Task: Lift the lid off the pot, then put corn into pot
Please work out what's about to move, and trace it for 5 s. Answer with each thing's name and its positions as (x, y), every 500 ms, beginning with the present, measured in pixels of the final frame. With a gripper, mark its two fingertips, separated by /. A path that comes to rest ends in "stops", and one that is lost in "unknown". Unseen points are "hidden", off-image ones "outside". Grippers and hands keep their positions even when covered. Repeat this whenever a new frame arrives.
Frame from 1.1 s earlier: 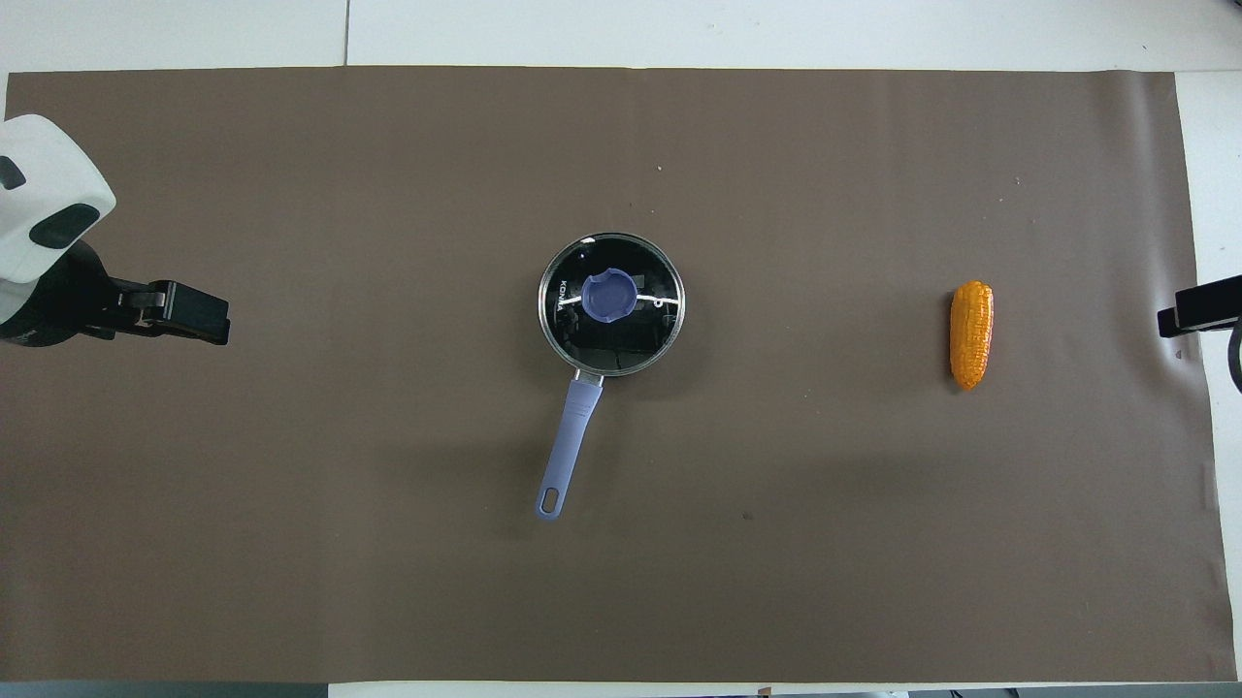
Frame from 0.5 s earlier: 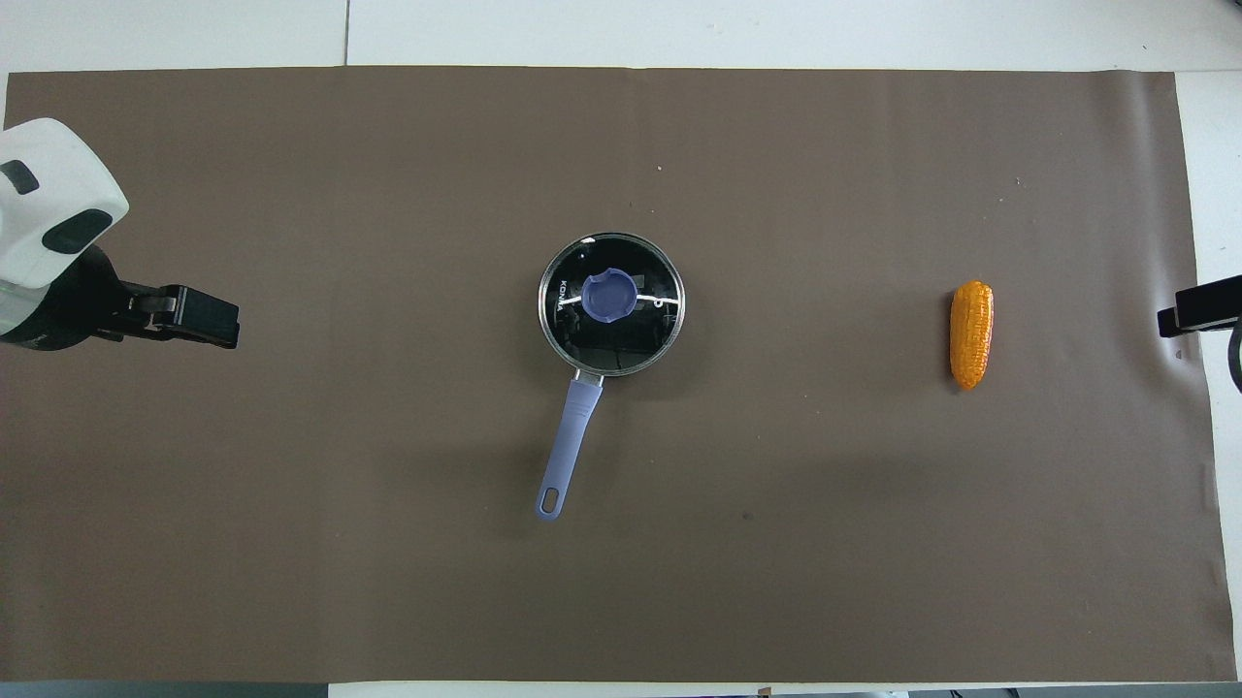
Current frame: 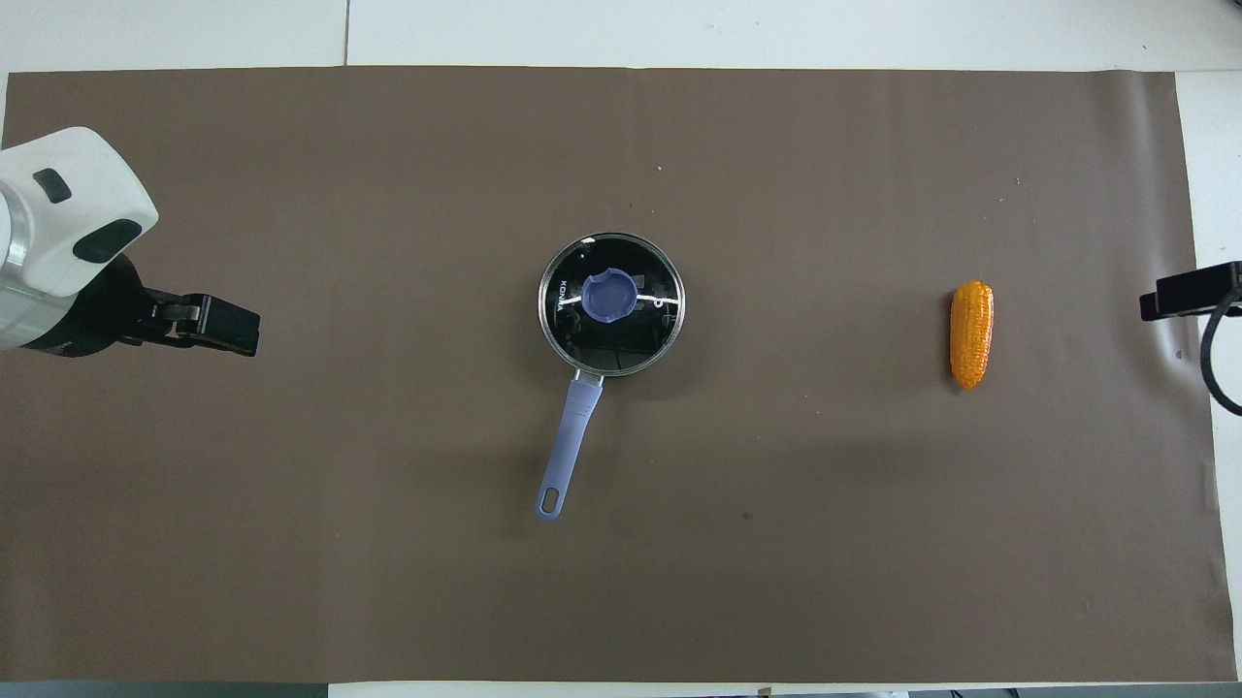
yellow corn cob: (970, 334) (970, 334) (970, 334) (970, 334) (970, 334) (975, 327) (1010, 306) (1025, 294) (1009, 295) (1001, 296) (996, 297)
robot's left gripper: (248, 340)/(141, 331) (426, 340)/(321, 338) (599, 316)/(507, 323) (645, 283)/(567, 304) (647, 269)/(574, 300) (643, 263)/(576, 303) (641, 269)/(577, 312) (644, 281)/(581, 325) (646, 276)/(588, 319) (642, 280)/(587, 319) (633, 285)/(589, 317)
robot's right gripper: outside/(1144, 307) (1096, 289)/(1011, 295) (1011, 285)/(942, 282) (990, 313)/(925, 311) (980, 329)/(936, 329) (976, 328)/(948, 330) (1007, 303)/(974, 308) (1025, 287)/(989, 290) (1013, 289)/(977, 292) (1009, 289)/(973, 292) (1001, 290)/(965, 293)

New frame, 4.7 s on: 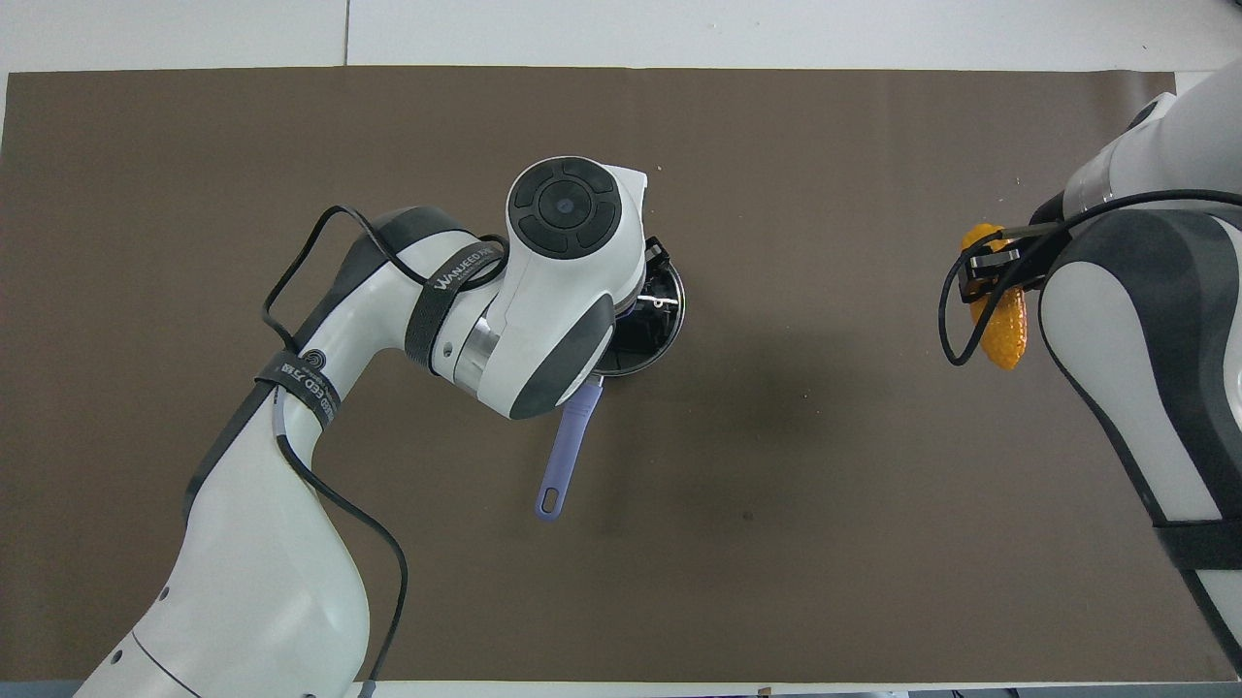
glass lid with purple knob: (611, 302) (607, 300) (576, 293) (448, 269) (325, 290) (210, 311) (223, 322) (233, 332) stops
yellow corn cob: (996, 297) (996, 297) (966, 293) (844, 282) (719, 297) (604, 310) stops
robot's left gripper: (636, 283)/(585, 319) (633, 285)/(589, 317) (622, 279)/(575, 313) (462, 249)/(402, 275) (202, 249)/(142, 254) (218, 309)/(168, 314) (237, 325)/(189, 332) (234, 311)/(163, 320) (244, 244)/(161, 257) (208, 295)/(105, 306) (222, 328)/(122, 340)
robot's right gripper: (1002, 290)/(965, 293) (1001, 290)/(965, 293) (999, 286)/(963, 290) (851, 271)/(817, 271) (660, 272)/(628, 270) (619, 292)/(589, 290) (627, 297)/(591, 295) (723, 250)/(644, 246) (1005, 218)/(907, 214) outside/(1135, 301) outside/(1133, 329)

